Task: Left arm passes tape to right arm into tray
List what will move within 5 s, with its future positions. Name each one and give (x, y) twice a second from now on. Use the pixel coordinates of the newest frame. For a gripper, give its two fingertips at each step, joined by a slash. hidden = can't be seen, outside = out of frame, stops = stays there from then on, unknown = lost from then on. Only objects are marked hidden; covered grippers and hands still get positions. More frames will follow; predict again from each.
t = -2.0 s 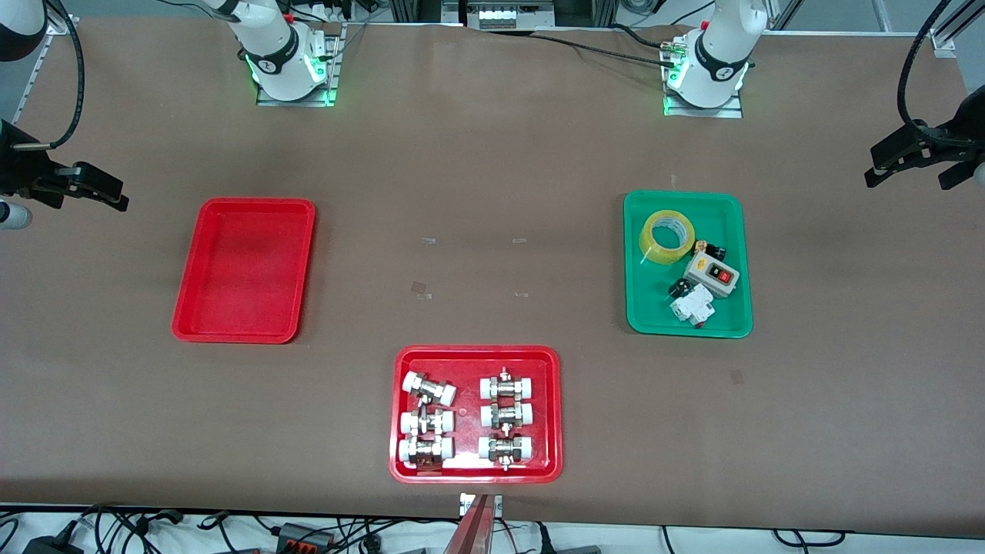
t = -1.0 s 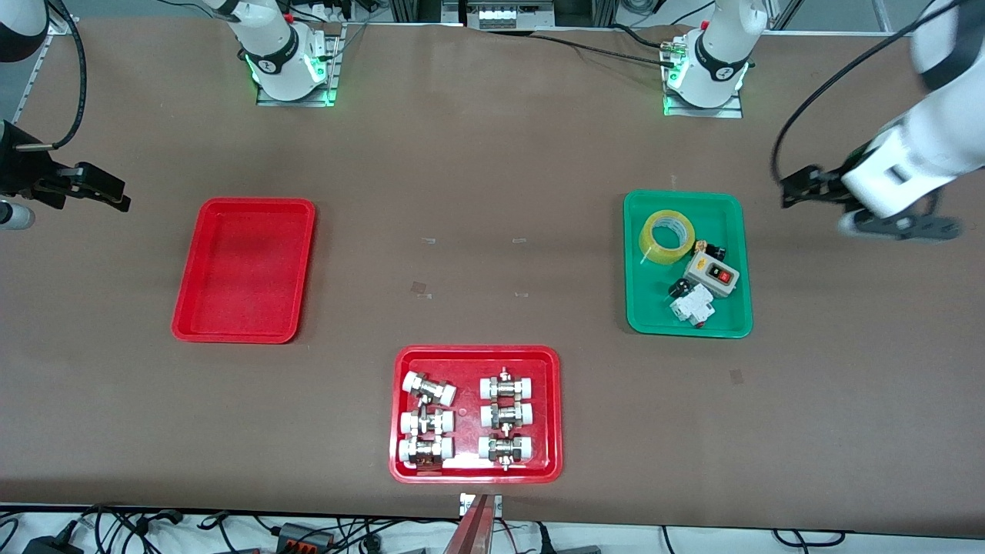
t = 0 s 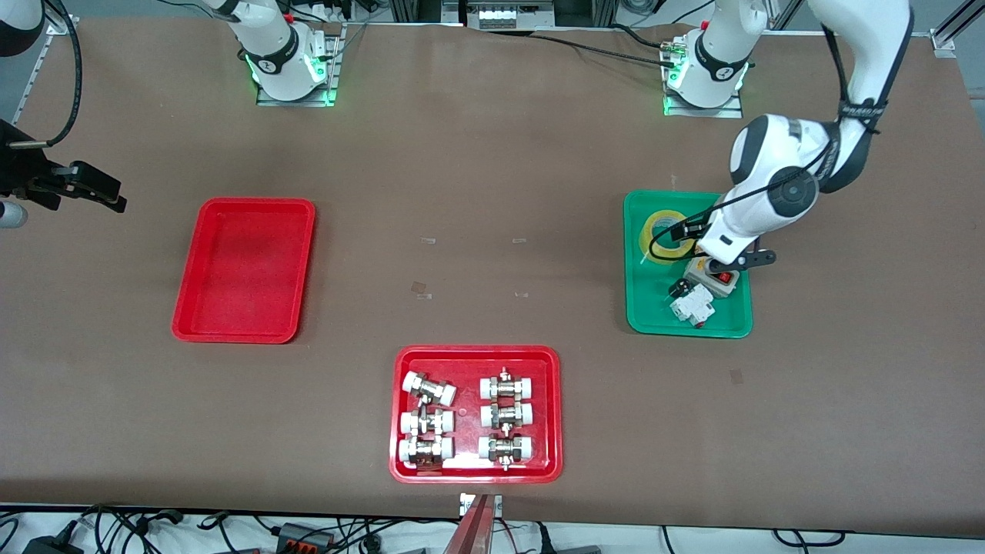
yellow tape roll: (666, 235) (665, 236) (664, 236) (663, 237) (604, 224) (532, 207) (441, 186) (417, 191) stops
robot's left gripper: (679, 237)/(719, 230) (670, 234)/(707, 227) (678, 232)/(695, 229) (681, 232)/(689, 231) (659, 227)/(669, 226) (556, 196)/(565, 193) (452, 173)/(462, 170) (438, 180)/(447, 178) stops
robot's right gripper: (59, 204)/(120, 207) (59, 204)/(119, 207) (59, 204)/(120, 207) (61, 204)/(122, 207) (63, 205)/(123, 207) (124, 229)/(177, 228) (194, 236)/(239, 230) (256, 225)/(288, 205) (338, 205)/(368, 174) (366, 211)/(395, 179) (376, 214)/(404, 183)

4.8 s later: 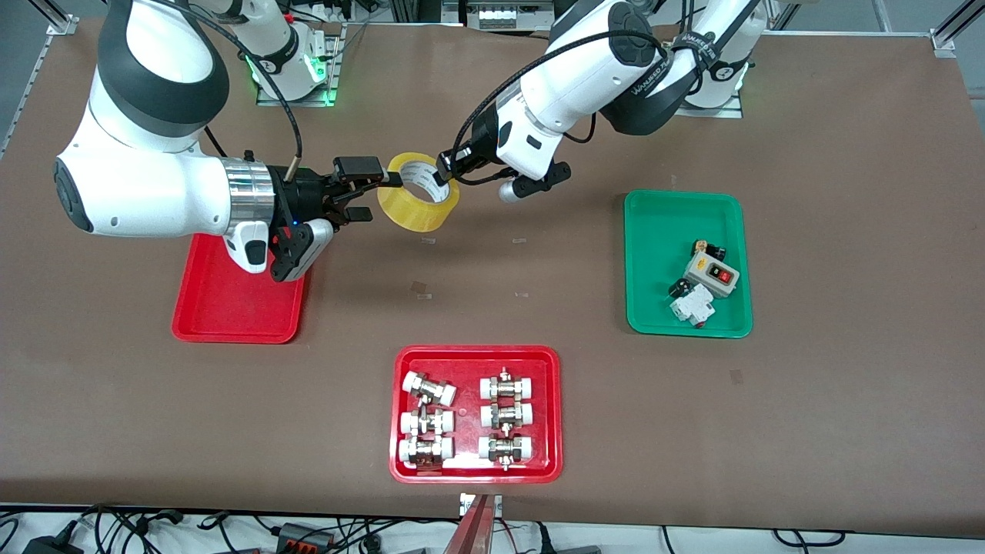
yellow tape roll: (417, 191) (418, 191) (418, 192) (419, 192) (404, 204) (389, 217) (348, 231) (278, 248) (231, 260) (243, 258) (243, 263)
robot's left gripper: (437, 181)/(446, 178) (437, 181)/(446, 178) (437, 181)/(446, 178) (437, 182)/(446, 179) (431, 184)/(454, 176) (488, 197)/(530, 180) (581, 228)/(625, 206) (638, 231)/(686, 209) (730, 241)/(784, 227) (823, 212)/(887, 210) (854, 193)/(921, 194)
robot's right gripper: (371, 213)/(399, 182) (386, 218)/(415, 186) (389, 218)/(416, 189) (399, 212)/(416, 193) (399, 213)/(416, 195) (389, 222)/(406, 205) (311, 259)/(324, 250) (228, 273)/(233, 269) (218, 269)/(219, 265) (232, 267)/(232, 262) (223, 271)/(226, 263)

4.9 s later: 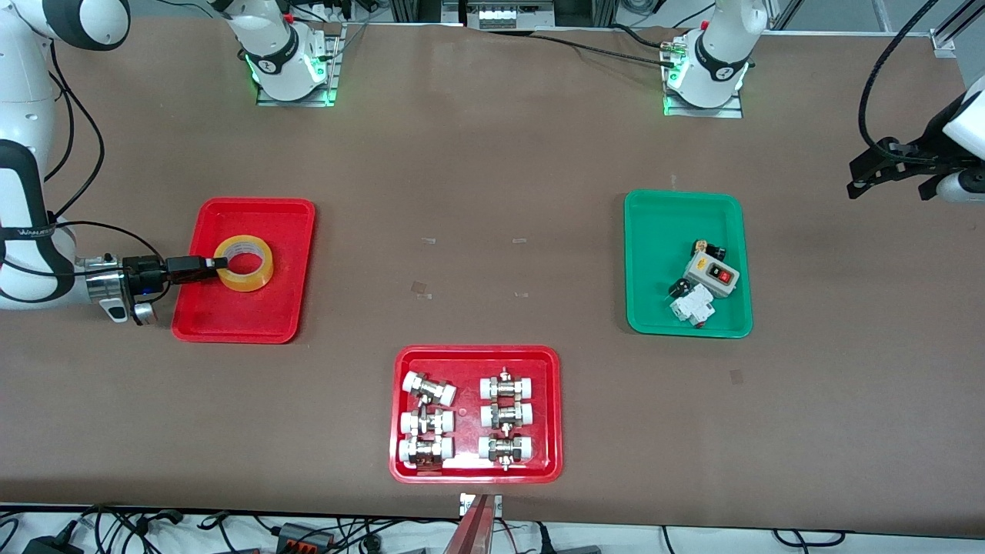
robot's left gripper: (852, 193)/(918, 194) (864, 193)/(933, 194) (895, 171)/(970, 171) (877, 177)/(949, 179) stops
robot's right gripper: (226, 269)/(228, 262) (205, 282)/(214, 271) (183, 293)/(201, 279) (141, 309)/(176, 303) (107, 299)/(155, 298) (50, 281)/(107, 286) (5, 266)/(71, 273) (41, 232)/(103, 237) (59, 210)/(118, 213) stops

